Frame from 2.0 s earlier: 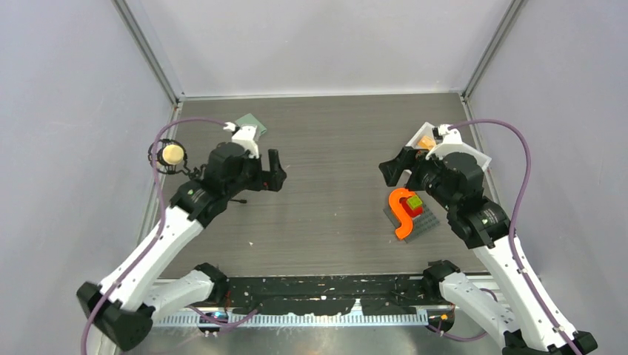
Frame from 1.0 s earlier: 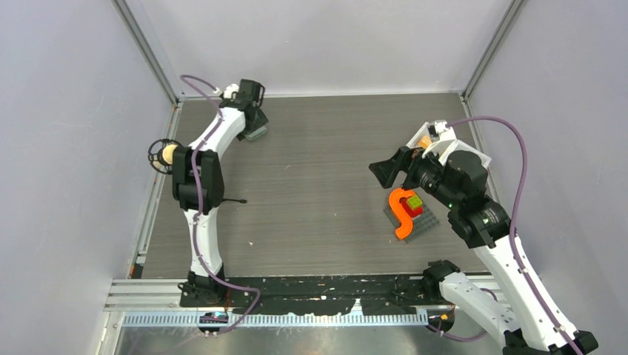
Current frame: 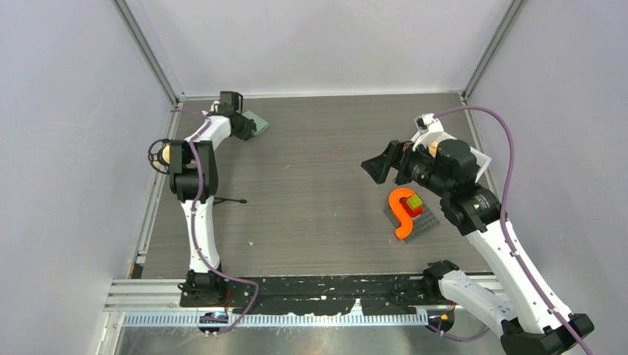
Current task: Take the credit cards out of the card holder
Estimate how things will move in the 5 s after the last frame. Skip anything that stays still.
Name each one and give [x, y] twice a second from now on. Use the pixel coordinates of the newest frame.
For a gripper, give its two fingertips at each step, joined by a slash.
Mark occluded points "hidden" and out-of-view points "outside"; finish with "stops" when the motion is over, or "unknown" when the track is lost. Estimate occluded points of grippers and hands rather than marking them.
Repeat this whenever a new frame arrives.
green card holder: [253, 125] [269, 146] [284, 168] [282, 197] [289, 211] [302, 220] [316, 228] [316, 228] [316, 227] [317, 226] [323, 222]
robot's left gripper: [252, 134]/[254, 130] [259, 138]/[260, 137] [276, 168]/[277, 167] [281, 205]/[282, 205] [283, 205]/[283, 205] [308, 226]/[313, 229] [321, 234]/[335, 236] [294, 224]/[304, 223] [300, 234]/[303, 234] [304, 235]/[306, 235] [306, 235]/[309, 234]
robot's right gripper: [364, 163]/[386, 159] [369, 164]/[391, 159] [370, 179]/[394, 175] [369, 188]/[393, 185] [371, 189]/[395, 185] [378, 189]/[403, 186] [383, 187]/[409, 185] [361, 210]/[376, 212] [335, 224]/[350, 226] [320, 223]/[333, 225] [325, 224]/[326, 224]

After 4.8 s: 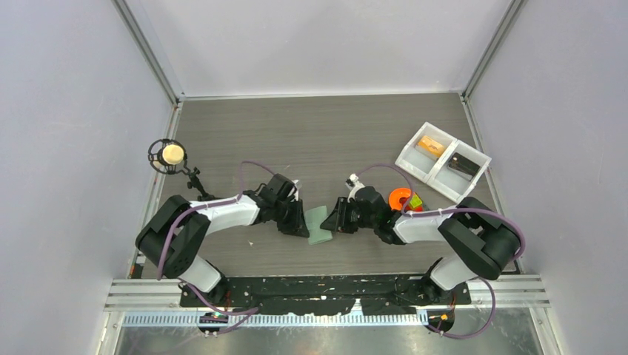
green card holder: [318, 225] [342, 215] [345, 222] [331, 235] [329, 239] [329, 239] [329, 239] [328, 239] [329, 239] [332, 236] [333, 234]
robot's left gripper: [306, 235]/[309, 234] [296, 227]/[306, 226] [267, 212]/[286, 209] [258, 214]/[278, 211] [286, 232]/[300, 230] [302, 237]/[313, 234] [305, 237]/[314, 234] [306, 237]/[314, 234] [310, 235]/[317, 233] stops
robot's right gripper: [321, 226]/[325, 227] [340, 214]/[342, 213] [355, 218]/[357, 217] [316, 240]/[325, 234] [332, 230]/[340, 226] [327, 234]/[334, 230] [329, 235]/[334, 232] [330, 233]/[331, 232] [333, 231]/[334, 231] stops

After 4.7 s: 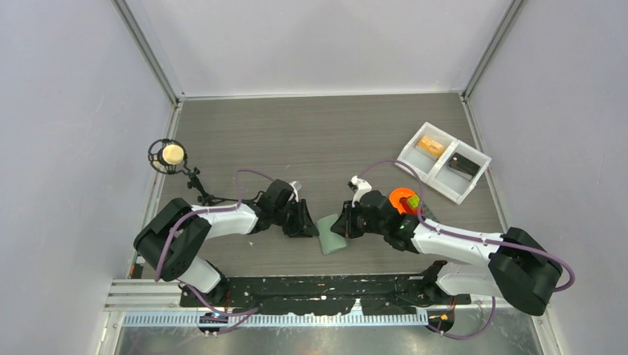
green card holder: [332, 234] [333, 234] [334, 233] [333, 233] [330, 232] [326, 232] [322, 233] [316, 234] [308, 238] [313, 237] [316, 236]
robot's left gripper: [312, 234]/[318, 232] [310, 234]/[317, 232] [302, 236]/[310, 234] [302, 236]/[309, 234] [302, 236]/[310, 234] [297, 235]/[307, 233] [289, 226]/[307, 222] [291, 227]/[309, 223] [291, 227]/[307, 224] [290, 231]/[304, 229] [283, 232]/[296, 230]
robot's right gripper: [332, 228]/[333, 228] [335, 226]/[340, 224] [332, 229]/[339, 227] [335, 230]/[340, 228] [337, 228]/[338, 228] [336, 219]/[337, 219] [330, 221]/[331, 221] [326, 222]/[327, 222] [334, 219]/[335, 219] [348, 229]/[349, 229] [349, 229]/[349, 229]

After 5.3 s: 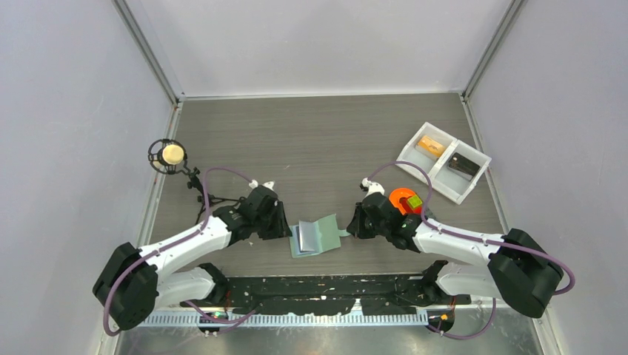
robot's left gripper: [283, 234]/[290, 233] [295, 234]/[300, 233] [308, 231]/[313, 230] [318, 231]/[322, 231] [321, 230]/[326, 229] [314, 224]/[319, 224] [296, 229]/[302, 228] [296, 235]/[300, 235] stops
robot's right gripper: [349, 229]/[350, 229] [349, 229]/[350, 229] [348, 228]/[355, 228] [335, 223]/[340, 222] [316, 234]/[321, 232] [320, 241]/[323, 240] [322, 242]/[326, 241] [315, 235]/[319, 235] [316, 235]/[320, 235] [315, 236]/[317, 236] [320, 233]/[321, 233]

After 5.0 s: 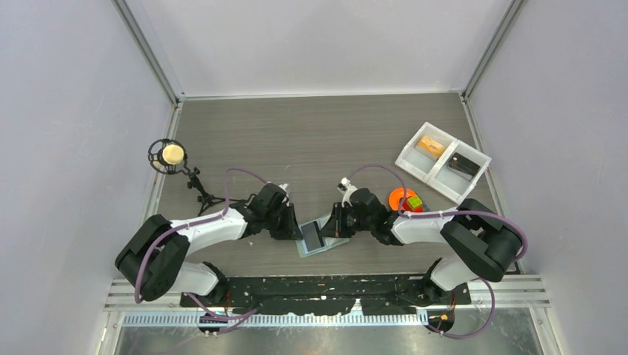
black credit card: [312, 235] [318, 233] [323, 229] [321, 222] [317, 216] hidden hidden [322, 215] [322, 229] [326, 237] [330, 246]
robot's left gripper: [298, 237]/[301, 236] [299, 236]/[302, 236] [296, 234]/[303, 233] [303, 221]/[315, 226] [304, 216]/[318, 227] [308, 215]/[323, 230] [313, 219]/[313, 220] [313, 219]/[313, 219] [313, 234]/[313, 234] [318, 245]/[318, 246] [320, 248]/[320, 249]
robot's right gripper: [321, 233]/[321, 233] [325, 231]/[325, 231] [330, 225]/[331, 225] [328, 220]/[329, 221] [322, 212]/[322, 212] [321, 210]/[321, 210] [321, 206]/[323, 208] [336, 199]/[341, 197] [336, 207]/[338, 201] [331, 229]/[332, 222] [329, 240]/[329, 234]

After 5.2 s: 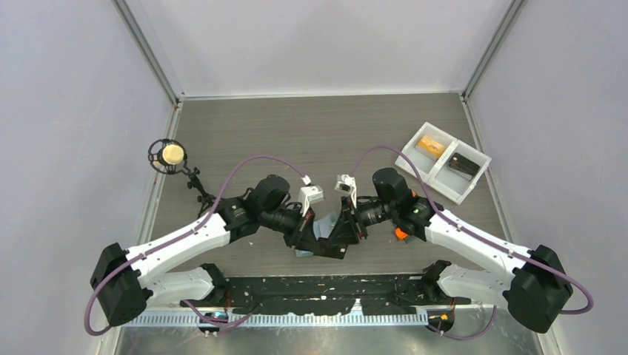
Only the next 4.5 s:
black credit card: [332, 249] [330, 226] [328, 204] [328, 195] [324, 210] [319, 228] [320, 230] [320, 219] [361, 170] [436, 155]
robot's left gripper: [320, 249]/[320, 249] [307, 224]/[317, 233] [309, 208]/[320, 212] [327, 200]/[329, 201] [323, 216]/[323, 216] [316, 232]/[316, 232] [317, 234]/[317, 234] [312, 225]/[321, 236] [286, 206]/[307, 219] [262, 200]/[287, 215]
robot's right gripper: [328, 244]/[328, 239] [327, 228]/[327, 228] [329, 187]/[329, 187] [334, 188]/[334, 188] [339, 190]/[342, 187] [337, 207]/[338, 202] [330, 216]/[330, 213] [327, 208]/[327, 208] [372, 156]/[372, 156] [453, 147]/[453, 147]

